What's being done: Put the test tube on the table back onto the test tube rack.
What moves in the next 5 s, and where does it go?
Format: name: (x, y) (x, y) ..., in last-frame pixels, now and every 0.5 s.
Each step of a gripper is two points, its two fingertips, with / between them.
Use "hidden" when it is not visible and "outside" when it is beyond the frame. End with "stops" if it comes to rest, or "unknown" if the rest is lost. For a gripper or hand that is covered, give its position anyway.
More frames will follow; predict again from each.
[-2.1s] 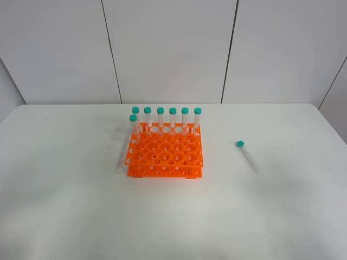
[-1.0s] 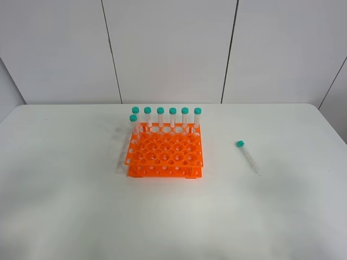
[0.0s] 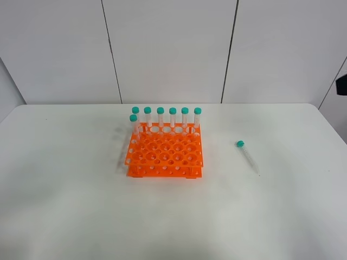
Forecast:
right gripper: (338, 94)/(346, 89) (285, 102)/(316, 93) (265, 126)/(297, 120) (250, 147)/(281, 141) (241, 161)/(270, 155) (242, 164)/(270, 157) (242, 167)/(269, 160) (241, 171)/(268, 164) (244, 172)/(266, 167) (249, 171)/(261, 168) (252, 170)/(259, 168)

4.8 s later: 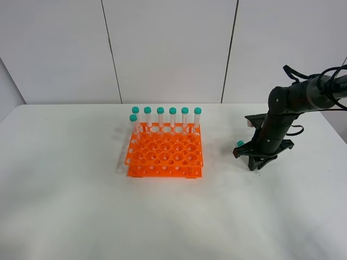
clear test tube with green cap: (248, 157) (248, 153) (245, 110) (240, 68) (173, 50) (147, 58) (173, 77) (188, 94) (191, 96) stops
right gripper: (252, 171)/(259, 169) (252, 166)/(259, 164) (248, 127)/(255, 125) (242, 89)/(249, 86) (176, 70)/(183, 65) (149, 79)/(157, 75) (173, 98)/(182, 92) (187, 115)/(197, 108) (189, 116)/(200, 110) stops

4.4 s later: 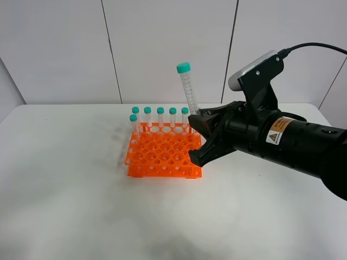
left gripper: outside outside outside (64, 84)/(29, 67) (133, 75)/(104, 67) (168, 68)/(145, 64) (187, 68)/(166, 65) (206, 78)/(186, 72) (209, 82)/(192, 75) (204, 78)/(192, 73) (201, 73)/(193, 69)

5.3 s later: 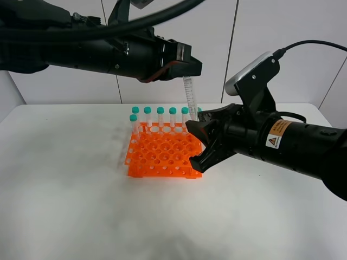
clear test tube with green cap: (190, 96) (189, 93) (187, 89) stops
right gripper: (186, 123)/(200, 115) (201, 133)/(218, 123) (217, 143)/(236, 130) (227, 148)/(245, 140) (249, 145)/(263, 136) (271, 141)/(281, 131) (291, 135)/(301, 124) (310, 129)/(322, 116) outside outside outside

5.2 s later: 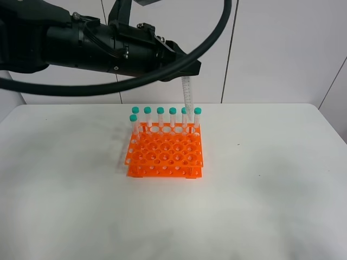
clear test tube with green cap: (187, 90) (187, 90) (187, 90) (178, 91) (163, 95) (150, 95) (145, 103) (145, 113) (145, 116) (146, 118) (147, 123)
left gripper: (199, 68)/(194, 66) (199, 68)/(194, 66) (198, 69)/(193, 66) (191, 74)/(185, 71) (178, 83)/(172, 79) (166, 82)/(160, 79) (162, 88)/(156, 85) (161, 97)/(156, 94) (162, 99)/(156, 96) (163, 101)/(157, 99) (164, 108)/(158, 105)

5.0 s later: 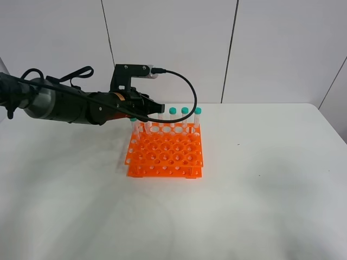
clear test tube with green cap: (147, 123) (146, 129) (148, 134) stops
left gripper: (164, 108)/(158, 106) (162, 115)/(157, 112) (164, 122)/(159, 120) (165, 124)/(159, 121) (166, 124)/(160, 122) (166, 125)/(160, 122) (166, 126)/(160, 123) (166, 126)/(159, 121) (166, 126)/(155, 117) (165, 121)/(153, 111) (162, 110)/(150, 101)

